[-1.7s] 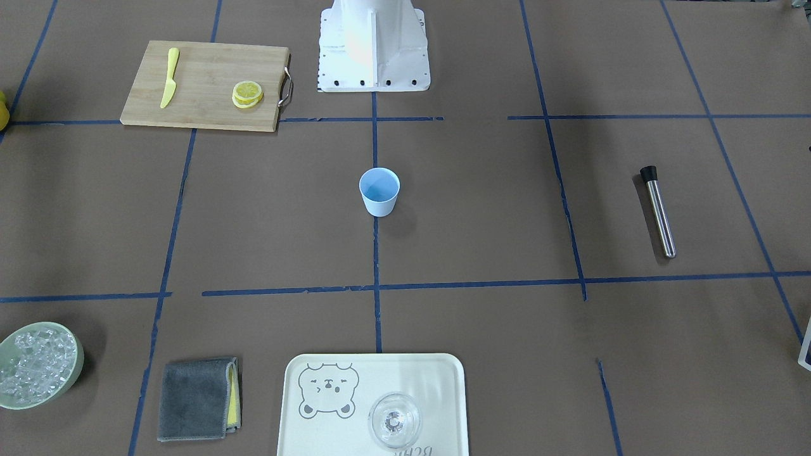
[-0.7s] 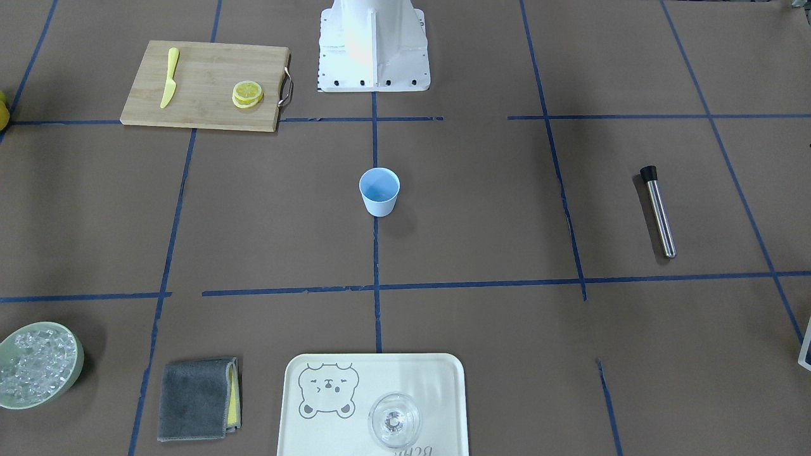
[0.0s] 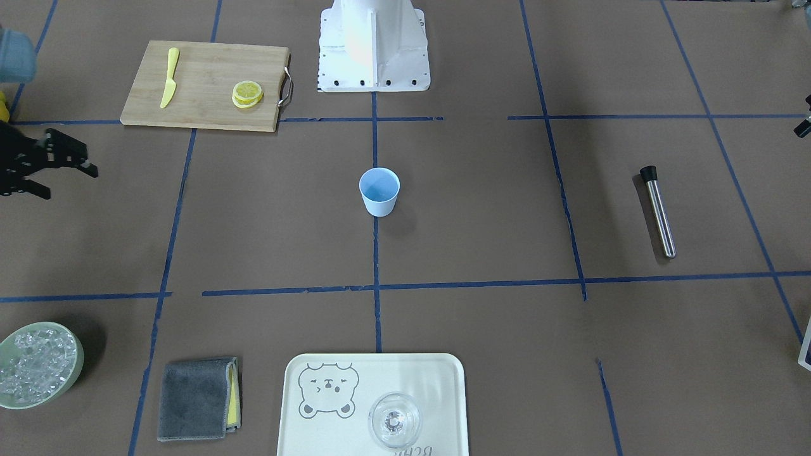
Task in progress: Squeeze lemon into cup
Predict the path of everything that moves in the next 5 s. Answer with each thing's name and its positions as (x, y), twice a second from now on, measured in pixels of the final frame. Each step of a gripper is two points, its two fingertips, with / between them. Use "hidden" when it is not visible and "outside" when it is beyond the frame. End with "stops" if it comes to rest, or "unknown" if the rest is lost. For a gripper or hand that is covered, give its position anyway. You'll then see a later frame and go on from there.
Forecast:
robot's left gripper: outside/(796, 131) outside/(781, 122) (810, 148)/(772, 124) stops
robot's right gripper: (111, 172)/(66, 190) (229, 138)/(188, 145) (255, 96)/(217, 99) (257, 82)/(219, 83) (259, 92)/(221, 91) (274, 104)/(237, 102) (269, 108)/(231, 104) (268, 106)/(231, 103) (265, 106)/(227, 102) (266, 105)/(229, 101) (262, 106)/(236, 104)

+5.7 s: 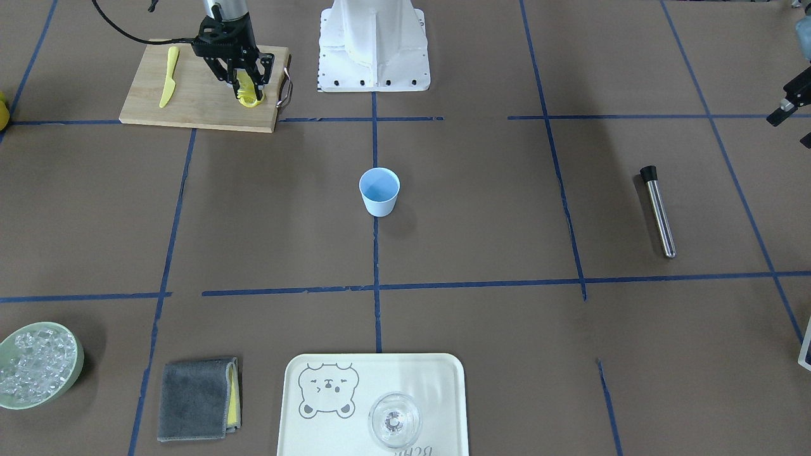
lemon slice: (247, 86) (247, 84) (246, 82) (253, 84) (283, 98) (321, 126) (360, 156) (367, 165) (371, 176) (376, 187) (379, 195)
lemon slice: (245, 91) (235, 93) (226, 94) (219, 95) stops
robot's right gripper: (260, 102)/(239, 100) (254, 97)/(238, 96) (252, 97)/(240, 95) (258, 98)/(245, 97) (285, 107)/(273, 106) (330, 144)/(319, 143) (371, 174)/(355, 172) (376, 182)/(359, 178) (381, 186)/(360, 182) (386, 187)/(355, 181) (384, 180)/(346, 173)

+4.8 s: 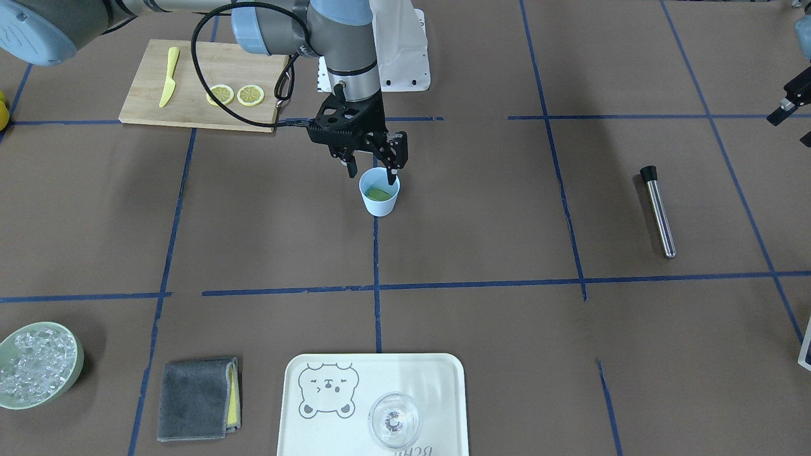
robot's left gripper: (806, 145)/(773, 125) (779, 174)/(747, 161) (732, 223)/(690, 217) (681, 239)/(637, 235) (675, 229)/(636, 224) (688, 232)/(649, 229) (687, 237)/(650, 235) (684, 238)/(650, 236) stops
robot's right gripper: (390, 185)/(354, 178) (328, 173)/(284, 167) (230, 176)/(181, 172) (183, 165)/(134, 164) stops

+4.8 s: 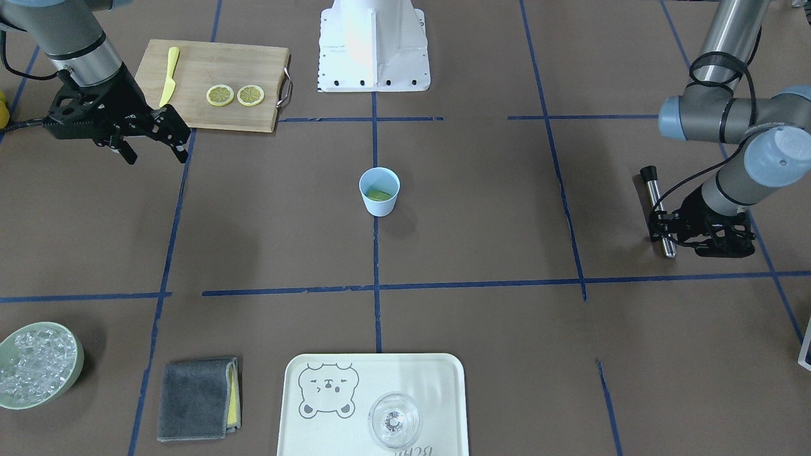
steel muddler with black tip: (658, 212) (617, 205) (577, 199) (536, 193) (452, 166) (421, 165) (399, 168) (378, 172) (375, 177) stops
robot's left gripper: (681, 239)/(653, 237) (669, 241)/(655, 240) (648, 240)/(634, 238) (548, 214)/(534, 207) (450, 182)/(437, 172) (398, 171)/(384, 161) (389, 169)/(375, 159) (377, 169)/(363, 160) (378, 175)/(364, 166) (379, 183)/(366, 174) (378, 183)/(365, 175)

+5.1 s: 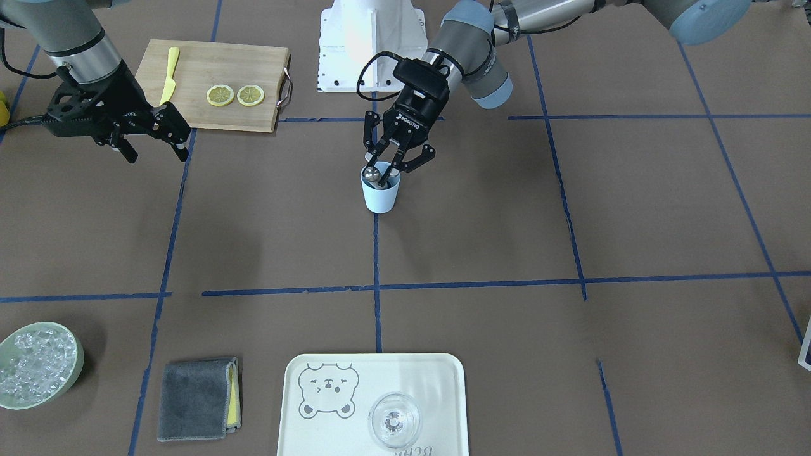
steel muddler with black tip: (376, 180) (374, 171) (371, 162) (393, 181) (442, 221) (515, 215) (589, 209) (623, 206) (636, 206) (644, 206) (645, 207)
robot's left gripper: (378, 182)/(365, 174) (372, 174)/(359, 165) (368, 155)/(354, 145) (391, 165)/(374, 155) (443, 237)/(427, 228) (541, 240)/(526, 235) (620, 237)/(605, 236) (642, 237)/(628, 238) (654, 235)/(640, 235) stops

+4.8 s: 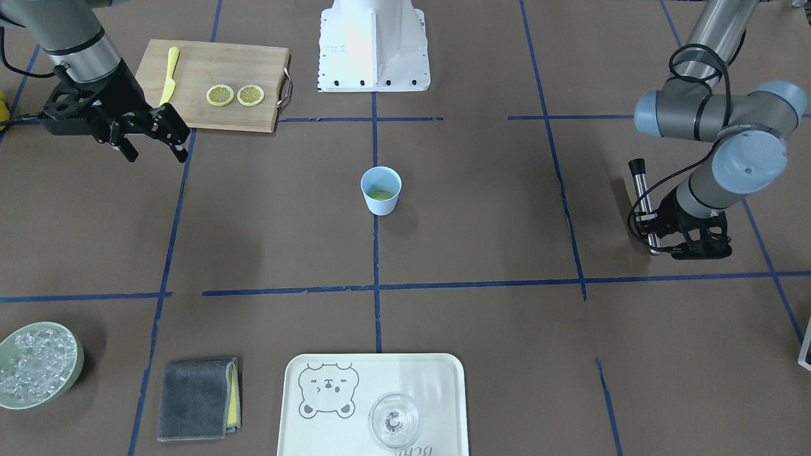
robot's left gripper: (657, 234)/(643, 234) (657, 235)/(643, 235) (659, 235)/(642, 235) (659, 235)/(637, 234) (719, 224)/(680, 221) outside/(775, 195) outside outside outside outside outside
robot's right gripper: (184, 160)/(137, 159) (183, 160)/(137, 159) (183, 160)/(137, 159) (183, 159)/(137, 158) (149, 164)/(101, 162) (20, 178)/outside outside outside outside stops

